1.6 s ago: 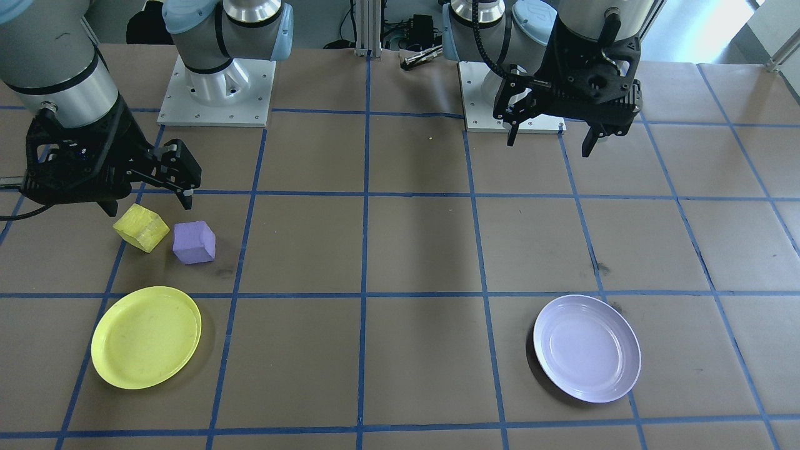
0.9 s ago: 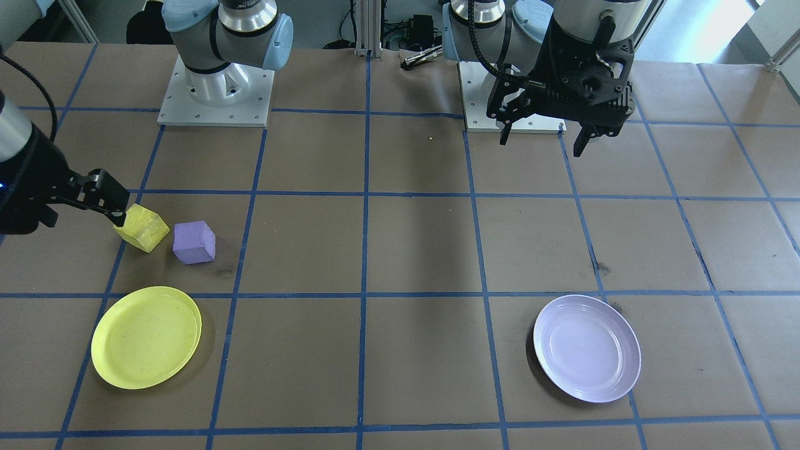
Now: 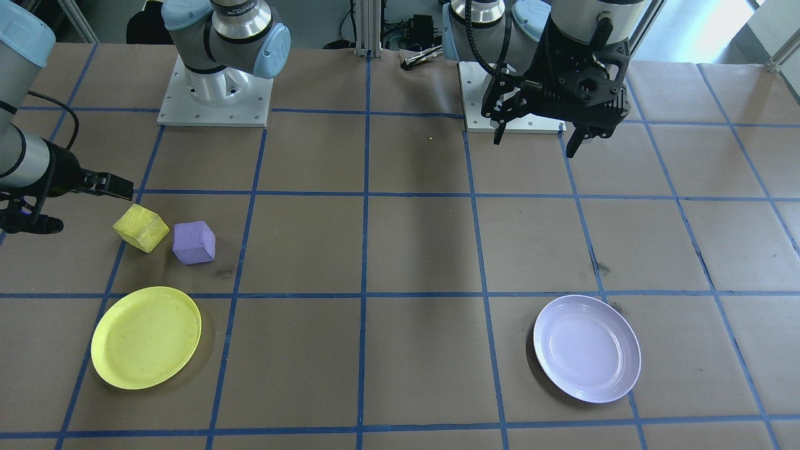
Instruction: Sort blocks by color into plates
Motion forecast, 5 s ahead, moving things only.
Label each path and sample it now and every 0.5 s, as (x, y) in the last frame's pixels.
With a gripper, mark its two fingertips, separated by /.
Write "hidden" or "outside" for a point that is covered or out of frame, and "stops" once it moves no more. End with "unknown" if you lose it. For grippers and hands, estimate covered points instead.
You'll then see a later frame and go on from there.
yellow block: (141, 228) (143, 228) (145, 228) (136, 231) (128, 234) (124, 269) (122, 307) (126, 318) (130, 328) (132, 334) (132, 334)
left gripper: (132, 195)/(105, 188) (143, 213)/(123, 204) (153, 231)/(140, 220) (146, 237)/(132, 224) (138, 242)/(124, 228) (139, 270)/(126, 257) (145, 299)/(131, 287) (164, 289)/(144, 278) (183, 279)/(157, 269) (200, 267)/(173, 257) (216, 252)/(191, 242)
right gripper: (496, 144)/(569, 157) (495, 144)/(567, 158) (494, 145)/(566, 159) (493, 147)/(564, 160) (491, 148)/(563, 161) (491, 150)/(561, 162) (490, 151)/(560, 164) (489, 153)/(559, 166) stops

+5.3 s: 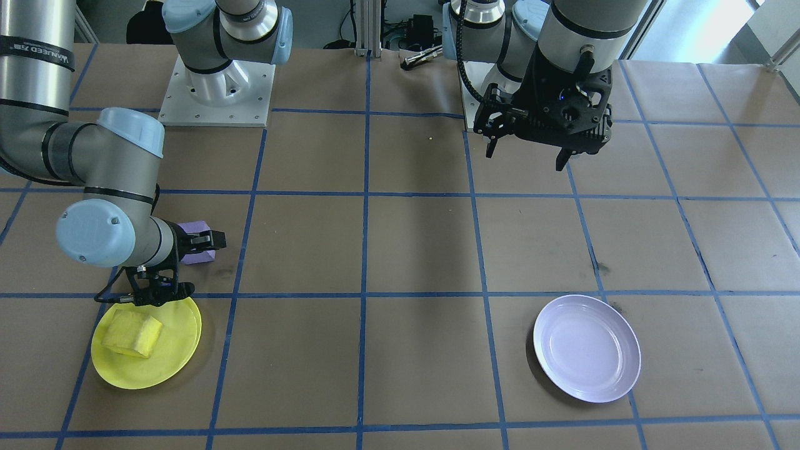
purple block: (194, 241) (197, 242) (201, 242) (211, 243) (279, 243) (359, 244) (414, 246) (421, 249) (429, 253) stops
left gripper: (225, 244)/(201, 234) (223, 239)/(201, 232) (222, 235)/(200, 230) (231, 232)/(207, 229) (300, 231)/(273, 229) (381, 231)/(353, 230) (419, 231)/(386, 230) (377, 232)/(332, 230) (336, 232)/(278, 230) (276, 221)/(209, 222) (218, 204)/(146, 209)

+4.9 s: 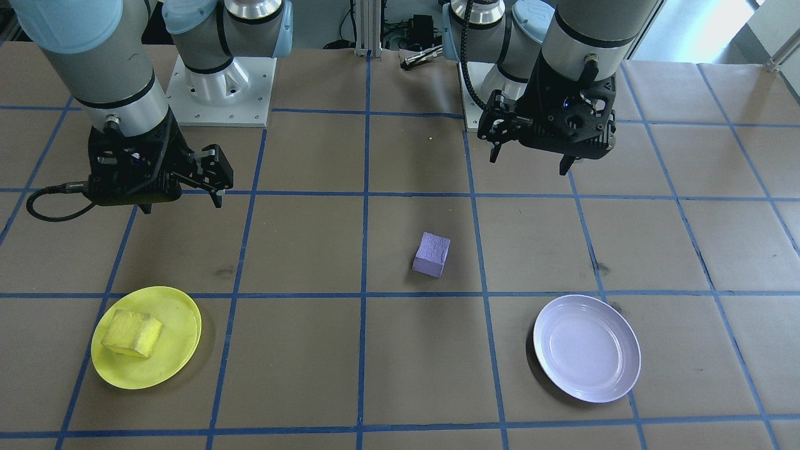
purple block: (431, 254) (431, 254) (431, 254) (431, 254) (431, 254) (431, 254) (431, 254) (440, 255) (465, 257) (490, 260) (537, 284)
left gripper: (219, 206)/(146, 211) (215, 194)/(142, 199) (212, 181)/(138, 186) stops
right gripper: (491, 162)/(562, 175) (461, 204)/(530, 216) (431, 245)/(497, 258) (415, 252)/(476, 264) (403, 250)/(460, 261) (407, 252)/(457, 262) (411, 255)/(453, 263) (422, 256)/(460, 263) (446, 255)/(484, 263) (469, 254)/(508, 262) (516, 280)/(551, 281)

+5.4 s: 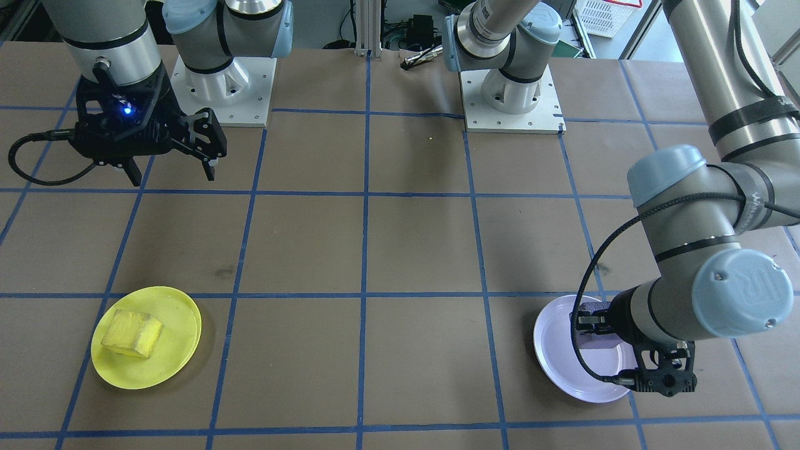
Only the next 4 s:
purple block: (599, 328) (605, 351) (605, 363) (601, 364) stops
right gripper: (579, 329)/(608, 319) (585, 353)/(611, 343) (585, 366)/(610, 354) (583, 357)/(615, 346) (582, 340)/(625, 333) (581, 323)/(636, 320) (568, 270)/(630, 269) (551, 211)/(620, 211) (538, 161)/(612, 161)

